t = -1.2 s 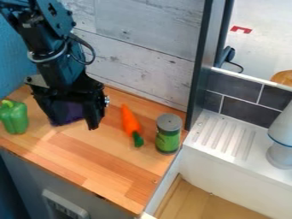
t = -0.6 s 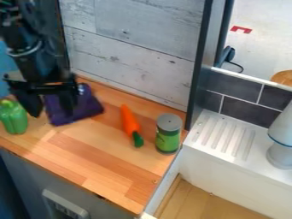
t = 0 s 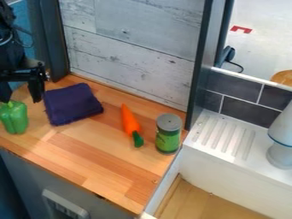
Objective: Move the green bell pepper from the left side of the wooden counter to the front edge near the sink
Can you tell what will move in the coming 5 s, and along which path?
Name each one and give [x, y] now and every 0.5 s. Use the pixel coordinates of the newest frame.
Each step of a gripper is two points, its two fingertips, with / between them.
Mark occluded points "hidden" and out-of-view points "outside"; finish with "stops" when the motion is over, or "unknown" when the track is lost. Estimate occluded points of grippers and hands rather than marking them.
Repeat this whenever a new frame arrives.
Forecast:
green bell pepper: [14, 117] [14, 117] [14, 117] [14, 117] [14, 117] [14, 117] [16, 117] [25, 115] [60, 117] [81, 129] [92, 145]
black robot gripper: [5, 102]/[37, 102] [2, 96]/[32, 95] [1, 94]/[28, 96] [0, 94]/[23, 99] [0, 101]/[22, 105] [0, 108]/[19, 111] [3, 111]/[15, 112] [13, 111]/[18, 111] [47, 113]/[53, 113] [68, 125]/[74, 126] [79, 142]/[85, 142]

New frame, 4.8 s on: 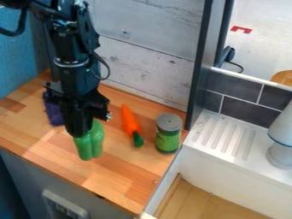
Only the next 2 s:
green bell pepper: [89, 139] [97, 153] [101, 163] [108, 173] [117, 175]
black robot gripper: [75, 136]/[81, 136] [84, 150]/[89, 151] [88, 160]/[93, 160] [95, 169]/[100, 170] [104, 171]/[109, 172]

